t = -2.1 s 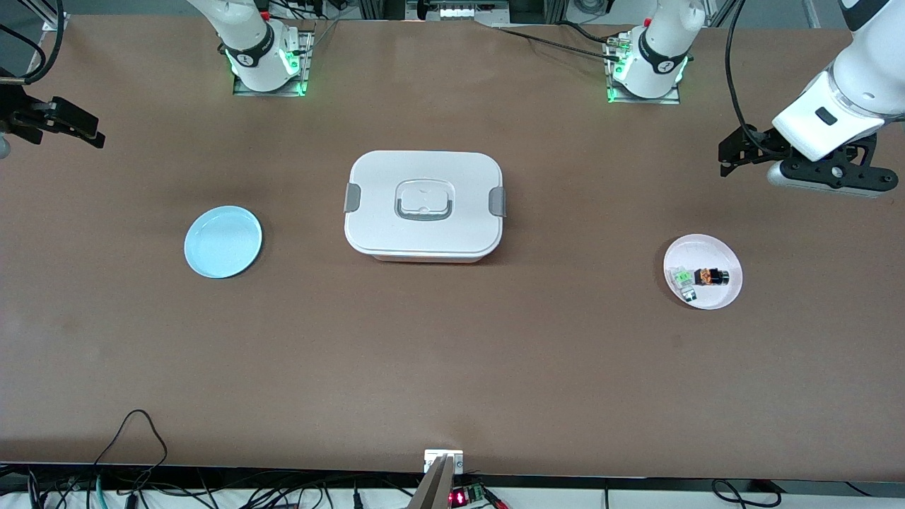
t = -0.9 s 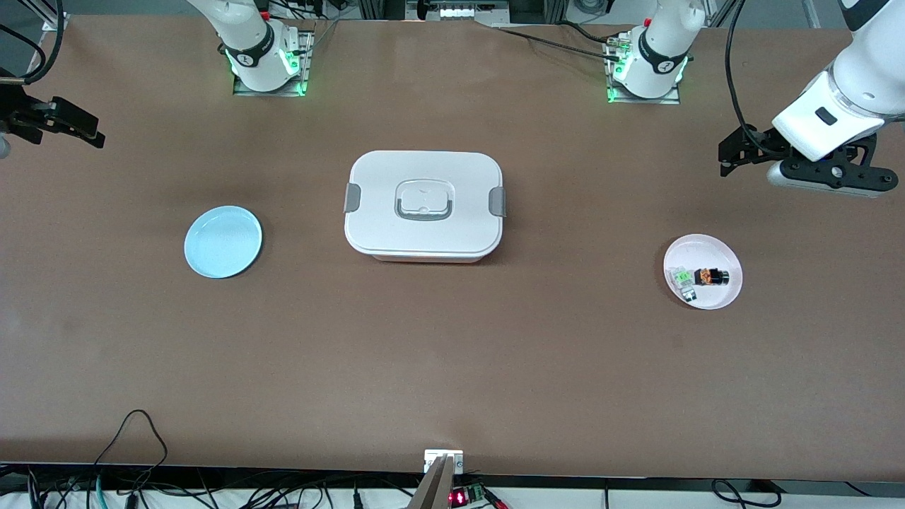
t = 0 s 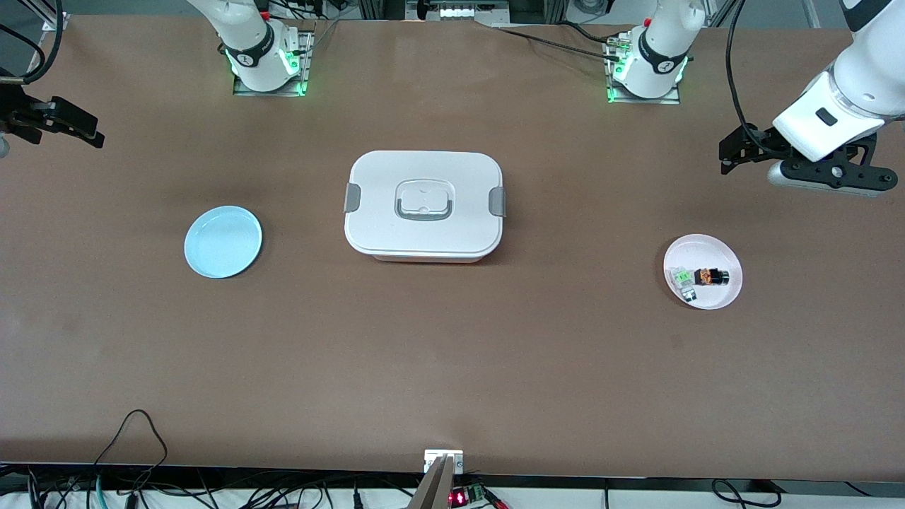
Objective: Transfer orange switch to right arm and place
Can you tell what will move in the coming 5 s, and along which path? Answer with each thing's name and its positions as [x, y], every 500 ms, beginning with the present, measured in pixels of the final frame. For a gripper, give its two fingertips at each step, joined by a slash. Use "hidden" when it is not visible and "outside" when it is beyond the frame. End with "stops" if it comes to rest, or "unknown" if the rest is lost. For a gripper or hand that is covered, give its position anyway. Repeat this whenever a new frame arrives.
robot's left gripper: [725, 169]/[783, 177] [730, 170]/[788, 177] [734, 170]/[792, 177] [735, 169]/[793, 175] [763, 198]/[818, 199] [747, 249]/[795, 250] [723, 276]/[765, 278] [715, 277]/[754, 281] [713, 276]/[750, 278] [705, 277]/[740, 278] [704, 276]/[733, 279]

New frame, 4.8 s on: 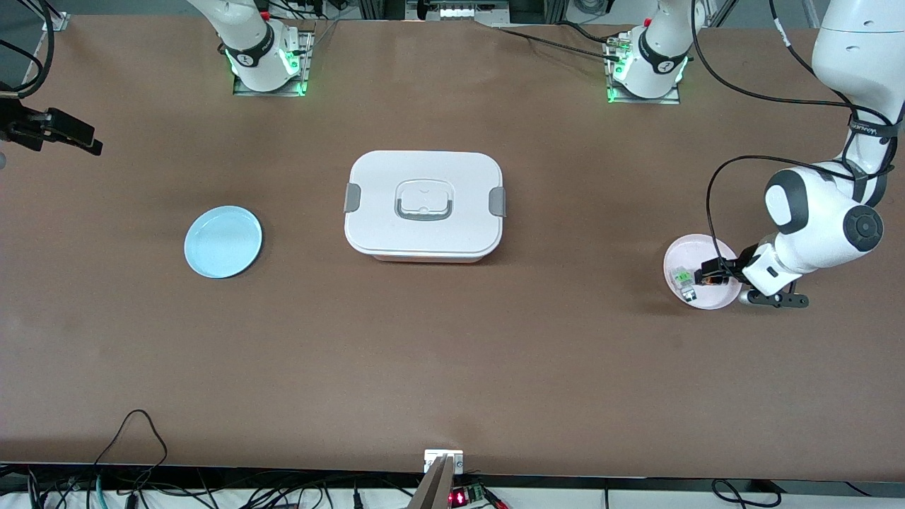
orange and black switch: [711, 277] [711, 277] [711, 277] [712, 277] [718, 278] [723, 278] [696, 276] [641, 271] [561, 259] [555, 260] [541, 255]
robot's left gripper: [703, 276]/[738, 279] [702, 278]/[731, 280] [700, 278]/[731, 281] [696, 278]/[726, 281] [696, 278]/[722, 281] [703, 282]/[731, 285] [698, 279]/[726, 285] [627, 268]/[650, 282] [543, 248]/[562, 267] [537, 249]/[556, 269] [523, 243]/[541, 264]
robot's right gripper: [45, 148]/[100, 152] [45, 148]/[100, 152] [46, 149]/[100, 153] [52, 149]/[107, 152] [75, 155]/[126, 155] [129, 164]/[168, 160] [193, 163]/[217, 155] [244, 164]/[250, 157] [284, 173]/[286, 167] [370, 169]/[377, 166] [388, 167]/[393, 171]

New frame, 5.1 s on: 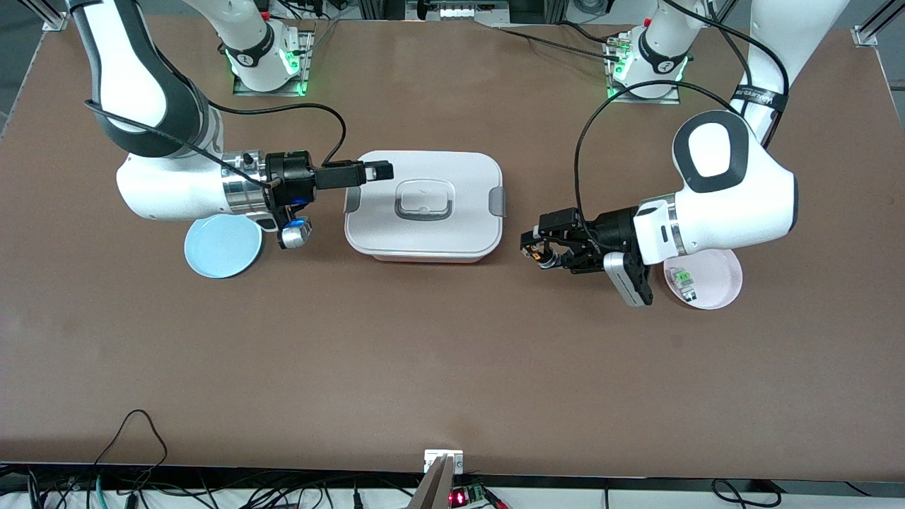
orange and black switch: [539, 255] [519, 239] [471, 207] [428, 193] [423, 190] [419, 188] [412, 187] [406, 187] [368, 188] [324, 196] [261, 215]
robot's left gripper: [521, 241]/[539, 263] [499, 225]/[516, 248] [456, 186]/[466, 223] [408, 171]/[419, 209] [405, 168]/[415, 205] [405, 168]/[415, 206] [405, 158]/[418, 208] [424, 160]/[433, 210] [462, 164]/[468, 212] [497, 166]/[511, 207] [557, 160]/[585, 195]
robot's right gripper: [390, 168]/[394, 172] [414, 175]/[418, 183] [416, 184]/[417, 201] [421, 177]/[422, 199] [425, 178]/[426, 199] [431, 182]/[432, 193] [429, 183]/[429, 193] [419, 189]/[420, 197] [384, 192]/[391, 195] [328, 197]/[342, 195] [254, 221]/[272, 212]

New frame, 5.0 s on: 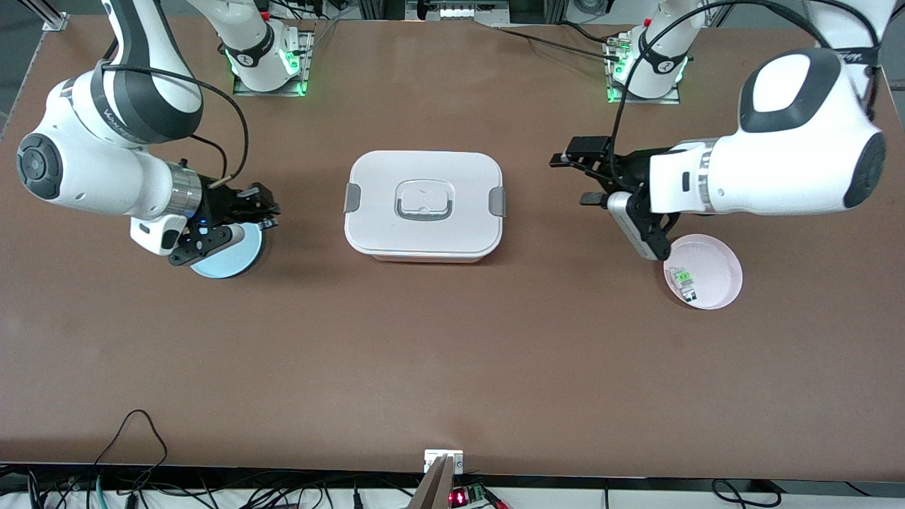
orange and black switch: [263, 215] [205, 232] [195, 244] [205, 246] [214, 243] stops
robot's left gripper: [555, 161]/[583, 196] [631, 171]/[671, 195] [722, 150]/[780, 158] [734, 154]/[793, 160] stops
robot's right gripper: [257, 220]/[274, 212] [196, 240]/[211, 225] [189, 254]/[199, 237] [202, 257]/[209, 240] [215, 253]/[215, 236] [215, 252]/[214, 235] [222, 252]/[221, 236] [223, 256]/[223, 232] [225, 260]/[233, 224] [200, 257]/[224, 219] [186, 238]/[226, 206]

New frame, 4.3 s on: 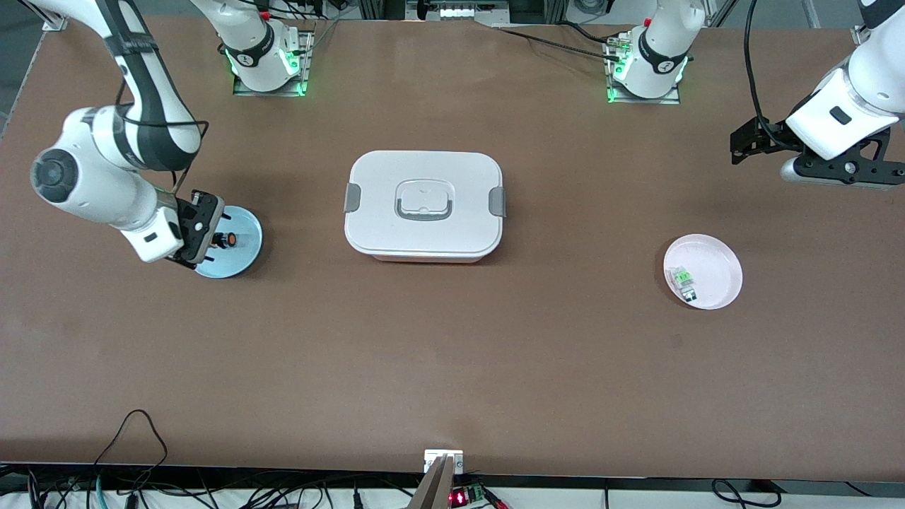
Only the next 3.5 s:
robot's right gripper: [211, 259]/[226, 221] [197, 242]/[230, 206] [183, 224]/[230, 204] [127, 186]/[179, 189] [16, 166]/[80, 175] [23, 162]/[85, 169] [18, 136]/[79, 144] [21, 129]/[82, 136]

